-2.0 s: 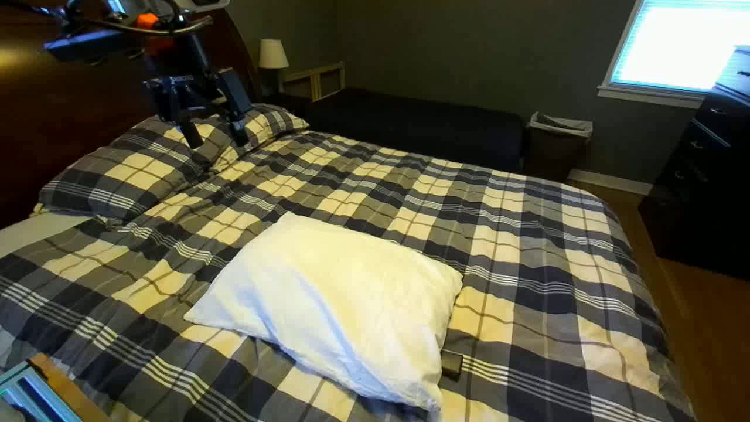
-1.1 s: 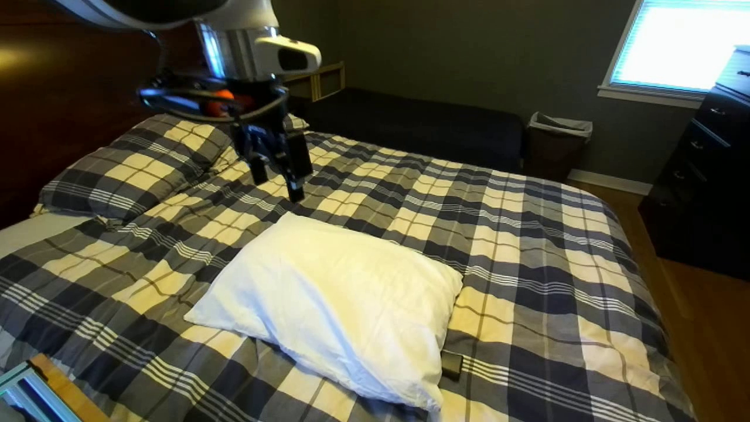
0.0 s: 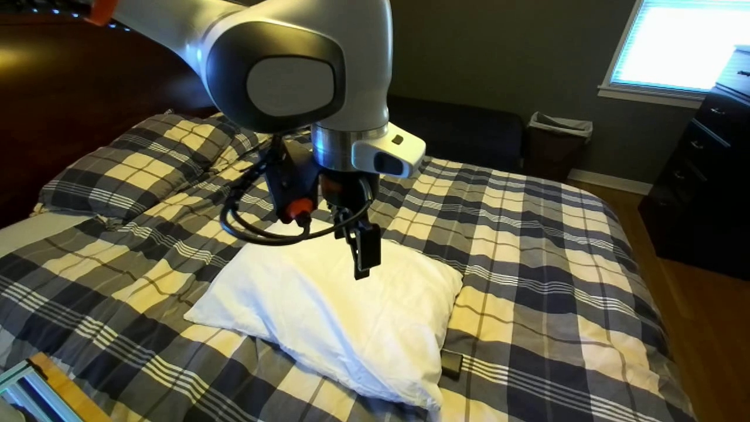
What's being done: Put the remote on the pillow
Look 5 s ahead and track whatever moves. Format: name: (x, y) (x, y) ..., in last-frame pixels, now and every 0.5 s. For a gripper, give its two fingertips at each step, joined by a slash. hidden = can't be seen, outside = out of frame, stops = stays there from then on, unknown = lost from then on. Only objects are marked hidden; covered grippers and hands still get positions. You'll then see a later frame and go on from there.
gripper: (362, 277)/(342, 241) (403, 290)/(396, 253) (444, 316)/(440, 281) (453, 342)/(451, 308) (460, 367)/(458, 333) (464, 376)/(463, 342) (455, 375)/(456, 342) (446, 379)/(447, 347) (450, 381)/(451, 349) (453, 382)/(454, 358) (460, 378)/(461, 357)

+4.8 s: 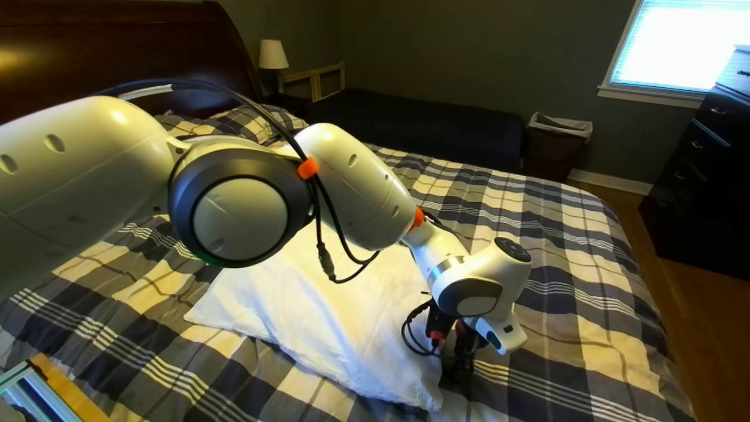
black remote control: (423, 356) (445, 353) (457, 350) (465, 344) (464, 335) (463, 328) (462, 318) (446, 296) (431, 268) (415, 244) (400, 242)
gripper: (455, 380)/(456, 360) (469, 373)/(471, 352) (485, 366)/(485, 343) (487, 354)/(484, 331) (479, 336)/(475, 313) (474, 327)/(471, 305) (469, 315)/(465, 292) (452, 292)/(447, 271) (440, 258)/(433, 239) (419, 227)/(409, 213) (405, 225)/(393, 213)

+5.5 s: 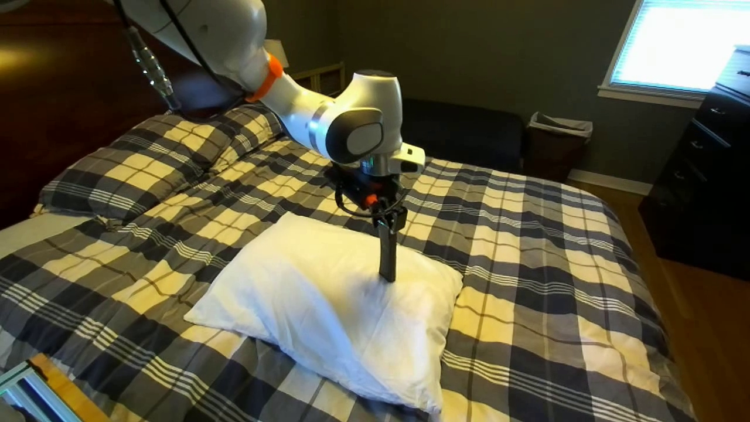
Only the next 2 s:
black remote control: (388, 249) (378, 255) (370, 264) (355, 303) (354, 306)
gripper: (392, 238)/(378, 227) (381, 248)/(366, 238) (365, 266)/(348, 257) (366, 271)/(337, 256) (374, 264)/(345, 248)

